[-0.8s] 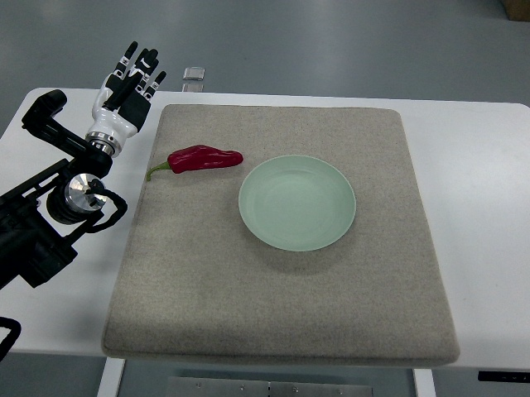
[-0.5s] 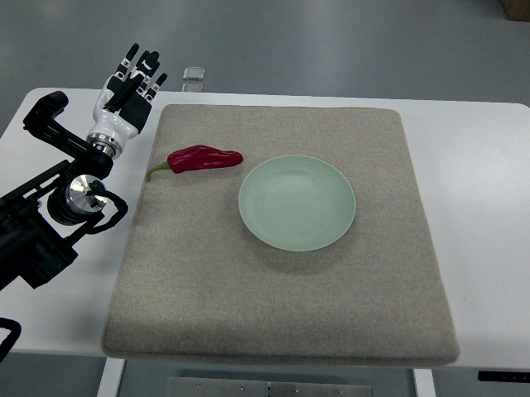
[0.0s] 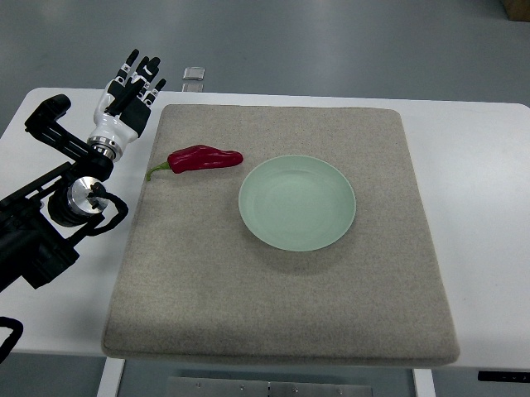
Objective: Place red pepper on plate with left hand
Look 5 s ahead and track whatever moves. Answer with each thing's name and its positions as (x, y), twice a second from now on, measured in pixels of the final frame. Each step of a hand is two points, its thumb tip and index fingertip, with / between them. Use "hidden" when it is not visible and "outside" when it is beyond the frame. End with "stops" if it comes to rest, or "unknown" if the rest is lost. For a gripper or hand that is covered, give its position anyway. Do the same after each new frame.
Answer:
left robot hand: (157, 59)/(137, 50) (167, 59)/(146, 47) (176, 55)/(156, 35) (190, 63)/(168, 26) (202, 122)/(192, 60) (199, 149)/(203, 86) (196, 168)/(212, 107) (197, 165)/(214, 117) (203, 169)/(219, 131) (209, 170)/(223, 141) (208, 169)/(221, 143)

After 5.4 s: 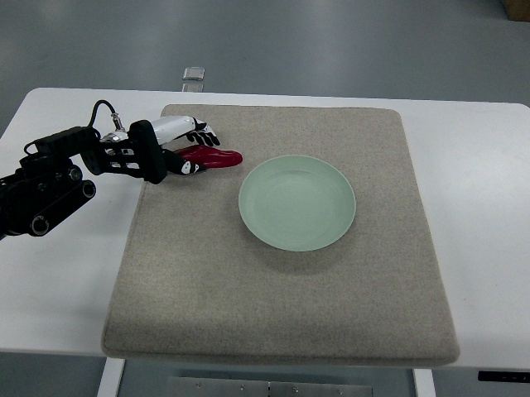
red pepper: (199, 159) (197, 159) (200, 157) (203, 144) (242, 132) (282, 160) (307, 186) (304, 191) (302, 195) stops
left robot hand: (206, 168)/(219, 144) (207, 165)/(215, 150) (210, 162)/(218, 148) (212, 149)/(221, 135) (251, 140)/(261, 125) (291, 170)/(302, 155) (316, 197)/(330, 184) (312, 202)/(330, 182) (303, 212)/(342, 152) (271, 136)/(275, 77) (231, 66)/(204, 17)

